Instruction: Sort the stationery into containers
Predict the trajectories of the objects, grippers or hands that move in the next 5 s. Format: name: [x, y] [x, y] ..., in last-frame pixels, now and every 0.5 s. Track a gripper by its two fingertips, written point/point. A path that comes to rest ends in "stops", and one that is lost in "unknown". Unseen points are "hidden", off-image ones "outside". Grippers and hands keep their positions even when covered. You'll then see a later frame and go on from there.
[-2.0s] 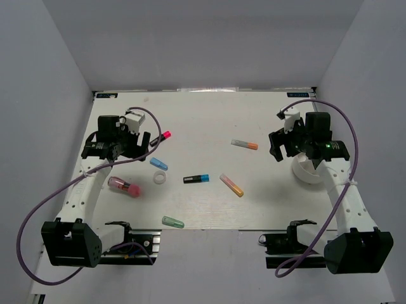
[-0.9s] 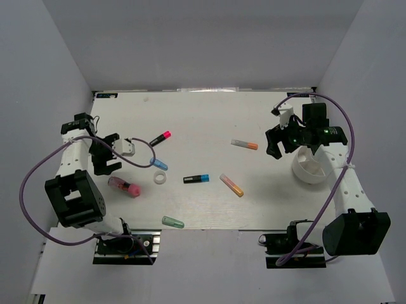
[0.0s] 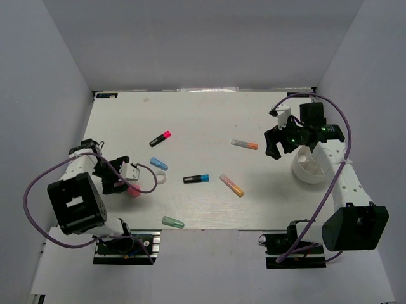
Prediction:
clear tube with pink cap: [124, 186] [125, 187] [127, 162] [139, 124] [171, 124] [188, 133] [193, 140] [193, 139] [193, 139] [197, 138] [208, 133]
robot's left gripper: [123, 173]/[121, 192] [123, 181]/[122, 193] [127, 186]/[126, 197] [136, 123]/[140, 133] [171, 128]/[174, 139] [186, 137]/[189, 147] [189, 141]/[192, 152] [188, 142]/[192, 153] [190, 141]/[193, 151] [191, 142]/[194, 152] [189, 138]/[195, 155]
robot's right gripper: [267, 153]/[281, 142] [261, 148]/[274, 137] [256, 140]/[265, 131] [245, 114]/[247, 112] [204, 112]/[205, 110] [194, 114]/[195, 112] [194, 125]/[197, 123] [205, 123]/[207, 121] [204, 130]/[206, 128] [202, 132]/[203, 130] [203, 131]/[203, 131]

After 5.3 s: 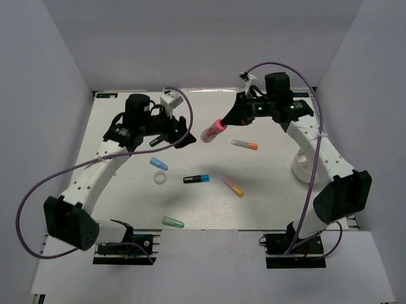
clear tube with pink cap: [214, 130] [259, 111] [297, 125] [315, 141] [323, 147] [324, 149] [320, 154] [316, 157] stops
robot's left gripper: [183, 127]/[195, 139] [171, 116]/[189, 122] [171, 117]/[188, 123] [173, 118]/[190, 124] [174, 121]/[191, 127] [176, 122]/[192, 128] [178, 127]/[193, 133] [182, 130]/[194, 137] [166, 126]/[180, 132] [145, 131]/[158, 136] [154, 141]/[160, 143]
robot's right gripper: [221, 121]/[221, 121] [263, 104]/[263, 104] [305, 115]/[305, 115] [320, 134]/[320, 134] [330, 134]/[330, 134] [331, 136]/[331, 136] [328, 140]/[328, 140] [325, 138]/[335, 140] [308, 123]/[319, 121] [274, 115]/[286, 112] [255, 118]/[266, 115]

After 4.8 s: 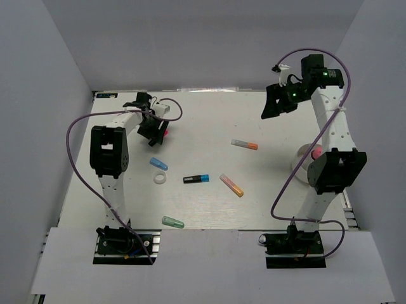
black highlighter with pink cap: [159, 138] [170, 141] [203, 123] [215, 121] [226, 124] [279, 123] [306, 140] [306, 149] [304, 153] stops
robot's left gripper: [150, 139]/[161, 143] [164, 146]/[168, 147] [198, 127]/[201, 130] [211, 127]/[214, 130] [211, 126]/[220, 135] [200, 123]/[213, 132] [197, 124]/[211, 133] [194, 128]/[209, 137] [193, 150]/[201, 161] [186, 172]/[189, 186] [191, 176]/[193, 187]
robot's right gripper: [262, 117]/[272, 113] [250, 112]/[260, 111] [225, 118]/[234, 119] [219, 117]/[227, 118] [221, 116]/[222, 116] [275, 109]/[278, 109] [306, 133]/[309, 132] [306, 139]/[309, 139] [303, 139]/[312, 137] [300, 126]/[309, 124] [294, 125]/[302, 124]

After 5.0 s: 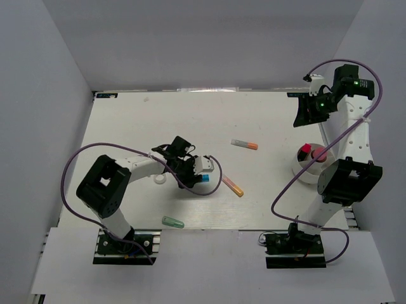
black highlighter with blue cap: [196, 179] [203, 172] [226, 131] [228, 132] [230, 132] [234, 132] [261, 134] [294, 142] [306, 149] [304, 153] [304, 153]
robot's left gripper: [191, 176]/[193, 187] [199, 170]/[201, 176] [222, 131]/[225, 136] [223, 134]/[226, 139] [225, 134]/[228, 138] [224, 130]/[234, 143] [203, 124]/[218, 135] [198, 131]/[213, 141] [200, 133]/[213, 144] [224, 125]/[231, 137] [233, 134]/[237, 145]
robot's right gripper: [294, 125]/[302, 124] [279, 121]/[287, 121] [242, 124]/[248, 123] [238, 124]/[243, 125] [237, 125]/[240, 126] [238, 126]/[238, 126] [280, 121]/[282, 121] [307, 131]/[310, 130] [309, 141]/[312, 140] [304, 137]/[319, 133] [301, 129]/[316, 126]

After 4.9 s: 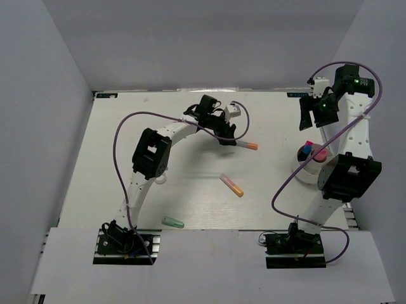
grey and orange marker: [244, 144] [244, 144] [245, 151] [229, 159] [239, 146] [242, 143] [243, 144] [244, 144] [243, 145] [261, 141] [307, 128]
robot's left gripper: [232, 134]/[237, 144] [236, 138]/[239, 150] [239, 150]/[239, 154] [224, 159]/[225, 163] [230, 149]/[232, 153] [234, 147]/[237, 151] [236, 148]/[239, 151] [237, 147]/[239, 151] [237, 148]/[239, 152] [222, 141]/[233, 153] [214, 133]/[224, 145]
robot's right gripper: [301, 129]/[317, 126] [301, 127]/[316, 125] [299, 127]/[314, 125] [289, 133]/[302, 132] [270, 132]/[279, 134] [253, 140]/[262, 143] [249, 143]/[255, 146] [248, 142]/[252, 144] [248, 142]/[250, 143] [260, 136]/[263, 136] [306, 123]/[311, 121]

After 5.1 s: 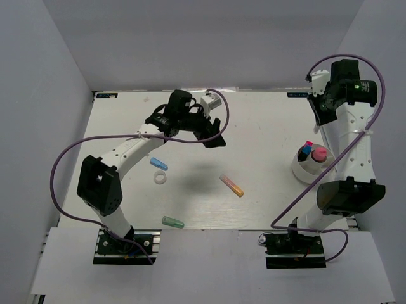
grey and orange marker: [318, 125] [334, 128] [338, 131] [337, 137] [331, 149] [328, 154] [326, 160] stops
robot's left gripper: [216, 132]/[225, 143] [220, 132]/[229, 143] [220, 133]/[229, 143] [222, 137]/[229, 146] [225, 138]/[232, 146] [226, 138]/[232, 146] [219, 140]/[224, 151] [211, 179]/[204, 195] [227, 170]/[219, 185] [228, 182]/[225, 187] [217, 178]/[217, 182]
robot's right gripper: [319, 123]/[324, 121] [336, 126]/[341, 124] [339, 129]/[345, 127] [340, 133]/[345, 131] [332, 142]/[336, 140] [330, 146]/[334, 144] [334, 132]/[344, 128] [322, 130]/[332, 127] [317, 135]/[327, 132] [311, 133]/[320, 131] [290, 130]/[299, 129]

